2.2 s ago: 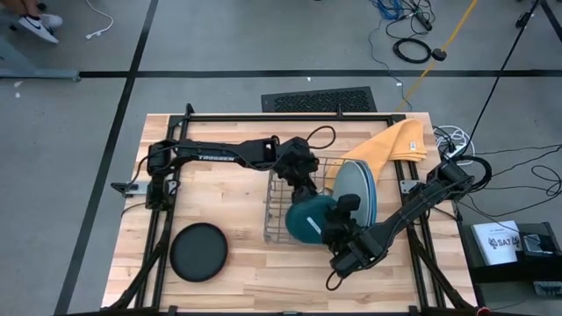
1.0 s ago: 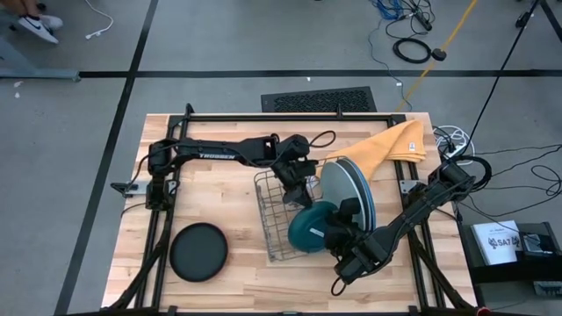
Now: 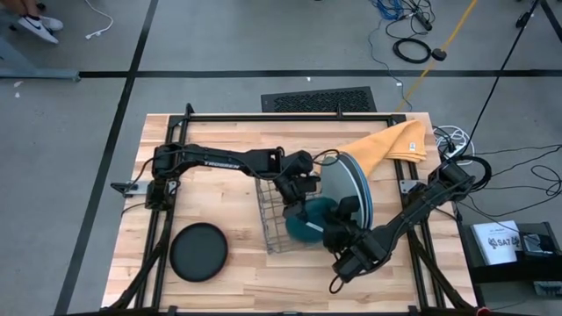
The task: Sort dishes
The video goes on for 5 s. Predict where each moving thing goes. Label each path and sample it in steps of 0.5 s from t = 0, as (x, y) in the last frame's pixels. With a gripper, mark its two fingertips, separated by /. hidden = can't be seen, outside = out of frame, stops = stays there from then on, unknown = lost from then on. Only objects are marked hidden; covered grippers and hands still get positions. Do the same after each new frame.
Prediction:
small teal plate: (312, 219) (313, 216) (309, 204) (303, 187) (309, 178) (319, 191) (312, 190) (313, 195) (314, 199) (318, 200) (323, 200)
robot's left gripper: (308, 221)/(308, 223) (307, 218)/(306, 219) (301, 215)/(301, 216) (300, 190)/(300, 191) (311, 186)/(312, 187) (323, 198)/(324, 199) (317, 197)/(319, 197) (314, 203)/(315, 203) (321, 204)/(322, 204) (327, 204)/(328, 204) (327, 205)/(328, 205)
robot's right gripper: (324, 211)/(326, 203) (320, 220)/(323, 211) (319, 227)/(325, 209) (317, 225)/(323, 209) (326, 220)/(336, 208) (345, 217)/(357, 200) (351, 218)/(362, 201) stops

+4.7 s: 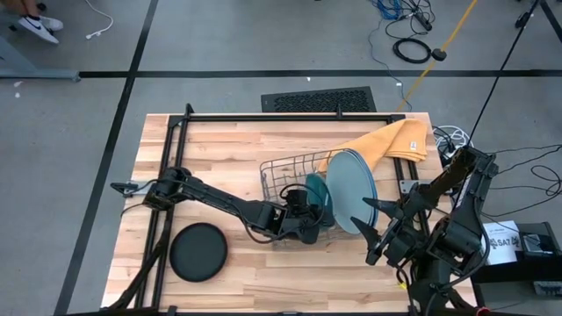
small teal plate: (320, 201) (325, 199) (330, 201) (335, 202) (336, 202) (336, 202) (335, 203) (337, 203) (336, 202) stops
robot's left gripper: (325, 206)/(327, 206) (328, 202)/(333, 203) (336, 202)/(341, 204) (344, 201)/(349, 204) (341, 199)/(346, 201) (341, 203)/(346, 205) (341, 202)/(346, 205) (343, 206)/(347, 209) (346, 206)/(346, 206) (345, 206)/(345, 206) (335, 196)/(335, 196)

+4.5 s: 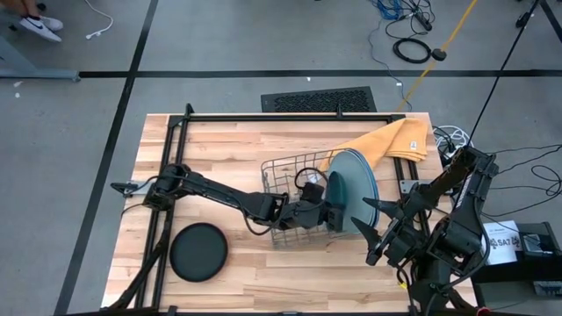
robot's left gripper: (345, 206)/(345, 206) (335, 196)/(335, 196) (343, 194)/(343, 194) (340, 200)/(340, 200) (341, 200)/(341, 200) (342, 204)/(342, 204) (340, 204)/(344, 205) (342, 205)/(346, 208) (333, 209)/(339, 216) (267, 261)/(271, 271) (217, 282)/(222, 291)
robot's right gripper: (352, 217)/(364, 199) (352, 217)/(364, 199) (352, 217)/(364, 199) (352, 217)/(364, 199) (352, 217)/(364, 199) (352, 217)/(364, 199) (352, 217)/(364, 199) (352, 217)/(364, 199) (349, 225)/(358, 207) (348, 228)/(355, 209) (345, 222)/(353, 204)

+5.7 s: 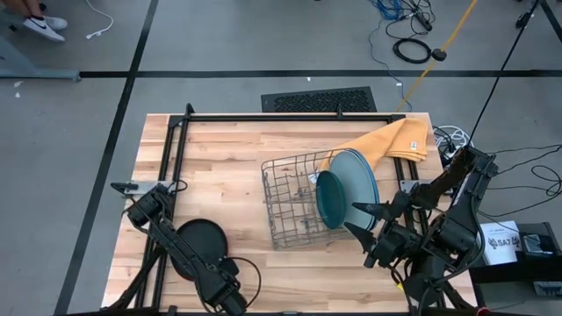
black plate: (198, 249) (211, 246) (224, 243) (232, 246) (231, 245) (237, 237) (252, 229) (298, 200) (324, 192) (313, 198) (310, 196)
orange plate: (200, 249) (213, 246) (225, 243) (233, 246) (232, 245) (239, 238) (254, 230) (305, 202) (334, 192) (321, 198) (315, 197)
robot's left gripper: (205, 277)/(209, 286) (211, 278)/(211, 279) (233, 271)/(233, 272) (236, 262)/(241, 273) (240, 269)/(242, 276) (245, 266)/(245, 266) (262, 260)/(262, 260) (308, 242)/(308, 243) (342, 217)/(342, 218) (327, 220)/(327, 220) (324, 221)/(324, 221)
robot's right gripper: (345, 222)/(352, 204) (344, 221)/(352, 203) (343, 219)/(352, 202) (343, 219)/(351, 202) (343, 219)/(351, 202) (343, 219)/(351, 202) (343, 219)/(351, 202) (343, 219)/(351, 201) (344, 221)/(352, 203) (351, 231)/(359, 213) (351, 231)/(359, 213)

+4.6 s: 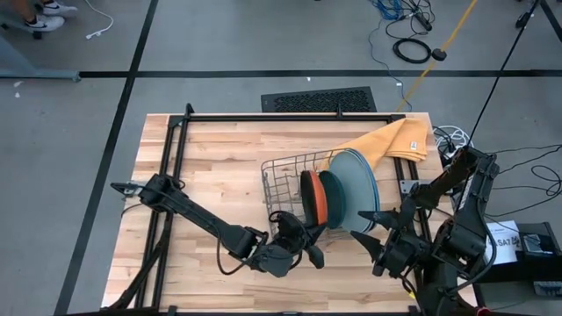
black plate: (309, 200) (311, 195) (304, 193) (283, 195) (263, 197) (234, 223) (218, 248) (223, 254) stops
orange plate: (316, 200) (315, 196) (307, 194) (289, 196) (271, 198) (239, 224) (219, 248) (224, 254) stops
robot's left gripper: (326, 221)/(326, 221) (322, 218)/(322, 218) (312, 210)/(312, 210) (304, 211)/(304, 212) (279, 223)/(279, 223) (232, 264)/(232, 265) (229, 273)/(229, 274) (242, 277)/(242, 278) (236, 278)/(243, 290) (223, 281)/(225, 296) (208, 281)/(206, 295)
robot's right gripper: (351, 231)/(359, 213) (351, 231)/(358, 213) (347, 233)/(354, 214) (340, 232)/(345, 213) (340, 231)/(346, 212) (339, 226)/(345, 208) stops

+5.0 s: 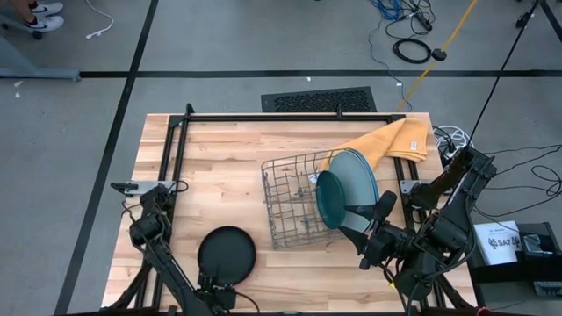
black plate: (227, 255) (227, 255) (226, 256) (222, 257) (219, 258) (224, 251) (246, 228) (281, 204) (324, 198) (328, 198) (325, 203)
robot's left gripper: (208, 281)/(206, 295) (210, 277)/(209, 288) (209, 277)/(208, 288) (211, 278)/(210, 285) (208, 285)/(208, 285) (221, 282)/(221, 282) (241, 262)/(241, 262) (302, 239)/(302, 239) (331, 225)/(331, 225) stops
robot's right gripper: (338, 225)/(344, 207) (339, 226)/(344, 207) (339, 226)/(344, 207) (339, 225)/(344, 207) (339, 225)/(344, 207) (339, 225)/(344, 207) (339, 225)/(344, 207) (340, 223)/(346, 206) (364, 234)/(372, 215) stops

